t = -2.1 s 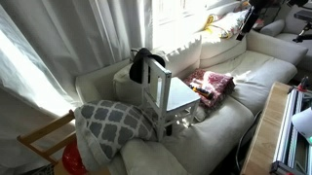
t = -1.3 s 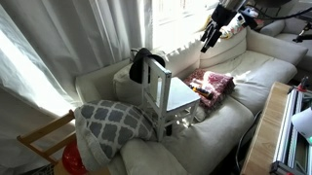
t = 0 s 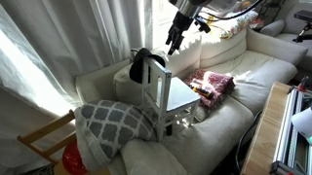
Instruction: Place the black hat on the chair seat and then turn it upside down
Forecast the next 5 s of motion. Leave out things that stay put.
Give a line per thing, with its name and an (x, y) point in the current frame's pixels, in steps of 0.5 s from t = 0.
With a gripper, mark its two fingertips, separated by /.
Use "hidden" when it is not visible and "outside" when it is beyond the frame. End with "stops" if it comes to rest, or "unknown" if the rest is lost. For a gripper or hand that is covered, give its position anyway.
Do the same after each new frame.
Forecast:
black hat: (146, 65) (146, 65) (146, 65) (146, 65) (146, 64) (141, 58) (150, 49) (160, 55) (165, 68) (169, 78) (174, 82)
gripper: (167, 45)/(170, 54) (165, 49)/(167, 57) (160, 52)/(161, 60) (157, 57)/(158, 61) (156, 56)/(156, 57) (151, 47)/(151, 47) (159, 36)/(159, 37) (169, 44)/(169, 44) (175, 63)/(175, 63) (180, 79)/(180, 79) (189, 87)/(190, 88)

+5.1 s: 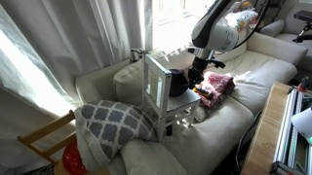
gripper: (189, 87)/(191, 89) (190, 86)/(196, 92) (194, 77)/(201, 84) (194, 76)/(201, 83) (201, 74)/(205, 78) (194, 76)/(196, 77) (187, 78)/(187, 79) (183, 79)/(182, 80) (181, 79)/(181, 79) (180, 74)/(181, 74) (178, 68)/(178, 68)

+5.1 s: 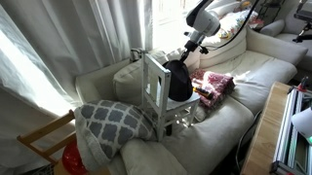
black hat: (176, 81) (178, 78) (178, 68) (178, 72) (178, 77) (179, 82) (181, 87) (182, 87) (181, 85) (183, 78) (184, 77)
gripper: (178, 67)/(178, 67) (182, 61)/(182, 62) (184, 52)/(184, 52) (183, 54)/(183, 54) (182, 64)/(182, 64) (184, 80)/(184, 80) (182, 90)/(182, 90) (185, 94)/(185, 94) (185, 95)/(185, 96) (181, 88)/(182, 93) (180, 82)/(183, 89)

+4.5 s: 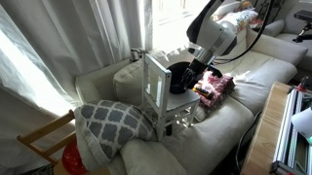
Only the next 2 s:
gripper: (181, 88)/(183, 93) (180, 82)/(182, 89) (182, 67)/(183, 73) (199, 45)/(203, 46) (211, 27)/(218, 26)

